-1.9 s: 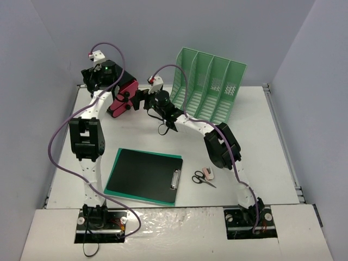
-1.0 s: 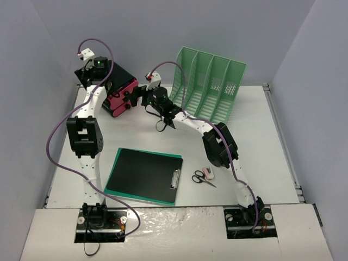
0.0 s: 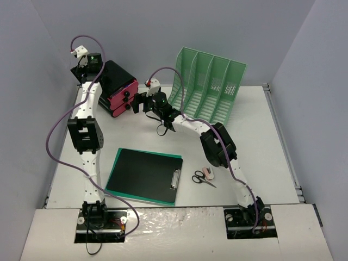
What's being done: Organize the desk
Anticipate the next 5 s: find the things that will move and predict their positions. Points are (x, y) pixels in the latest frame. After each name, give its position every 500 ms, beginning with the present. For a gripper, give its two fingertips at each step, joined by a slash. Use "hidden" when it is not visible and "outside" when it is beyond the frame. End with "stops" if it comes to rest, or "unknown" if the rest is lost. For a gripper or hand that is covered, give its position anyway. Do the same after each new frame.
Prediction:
black cabinet with pink drawers: (116, 89) (116, 89) (116, 89) (116, 89) (117, 90) (122, 92) stops
pink drawer with black knob: (118, 92) (118, 92) (118, 92) (118, 92) (119, 94) (124, 97) stops
pink drawer with black knob: (120, 98) (120, 98) (120, 98) (120, 98) (121, 99) (126, 102) stops
left gripper: (85, 85)/(105, 74) (85, 86)/(105, 74) (85, 86)/(104, 74) (84, 86)/(102, 73) (85, 87)/(103, 73) (92, 89)/(110, 77) (94, 89)/(112, 78) stops

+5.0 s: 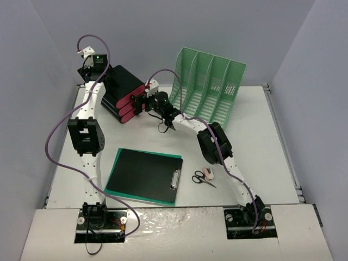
pink drawer with black knob: (126, 97) (126, 97) (126, 97) (126, 97) (126, 97) (126, 97) (127, 98) (129, 101) (133, 104) (136, 106) (139, 109)
right gripper: (132, 105)/(138, 97) (131, 109)/(136, 100) (129, 105)/(135, 97) (131, 108)/(136, 100) (131, 108)/(136, 101) (132, 106)/(136, 102) (134, 107)/(137, 103) (137, 109)/(141, 104) (141, 111)/(144, 106) (144, 112)/(147, 107) (144, 114)/(149, 109)

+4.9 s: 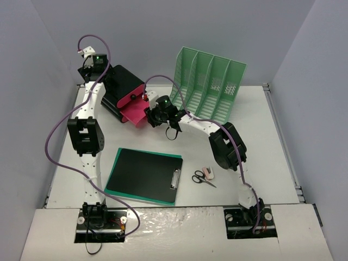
right gripper: (145, 113)/(148, 109) (146, 116)/(155, 110) (163, 120)/(173, 114) (177, 132)/(188, 127) (190, 157)/(202, 155) (199, 174)/(212, 173) (200, 176)/(212, 175) (201, 176)/(213, 175) (203, 176)/(211, 173) (202, 175)/(209, 173) (195, 166)/(202, 165)

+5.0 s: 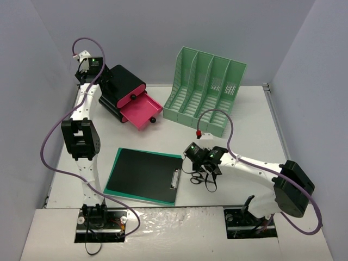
pink drawer with black knob: (140, 110) (140, 110) (140, 110) (140, 110) (140, 110) (140, 110) (140, 110) (140, 110) (140, 110) (140, 110) (132, 103)
small pink and white stapler: hidden hidden hidden hidden hidden hidden (141, 116) (141, 117) (141, 117) (141, 116) (133, 109)
right gripper: (196, 168)/(204, 166) (172, 140)/(180, 138) (155, 117)/(162, 115) (145, 112)/(152, 110) (140, 116)/(146, 113) (136, 118)/(146, 114) (135, 119)/(146, 114) (138, 112)/(151, 108) (148, 122)/(157, 118) (147, 121)/(155, 117) (138, 112)/(146, 109)

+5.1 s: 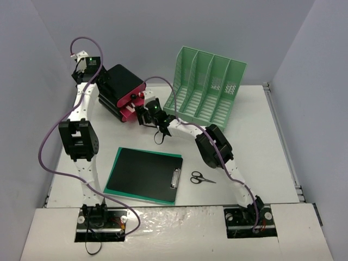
pink drawer with black knob: (127, 103) (127, 103) (127, 103) (129, 104) (131, 106) (134, 108) (138, 111) (141, 113) stops
right gripper: (136, 110)/(144, 106) (131, 101)/(139, 97) (133, 107)/(140, 103) (135, 109)/(142, 106) (138, 111)/(143, 108) (141, 113)/(146, 110) (146, 116)/(150, 112) (151, 117)/(157, 113) (154, 119)/(161, 114) (152, 122)/(161, 117) (182, 153)/(191, 151)

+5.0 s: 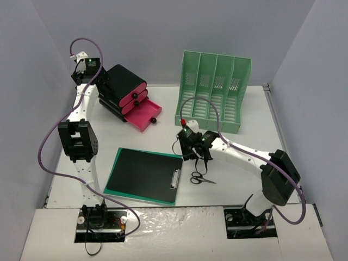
black-handled scissors: (201, 179) (201, 179) (201, 179) (201, 179) (201, 179) (198, 178) (193, 175) stops
right gripper: (182, 153)/(191, 151) (190, 172)/(201, 170) (190, 181)/(200, 177) (191, 181)/(198, 174) (191, 180)/(196, 173) (189, 177)/(195, 172) (187, 172)/(193, 169) (187, 171)/(194, 169) (186, 171)/(194, 169) (187, 170)/(194, 168) (189, 168)/(195, 166)

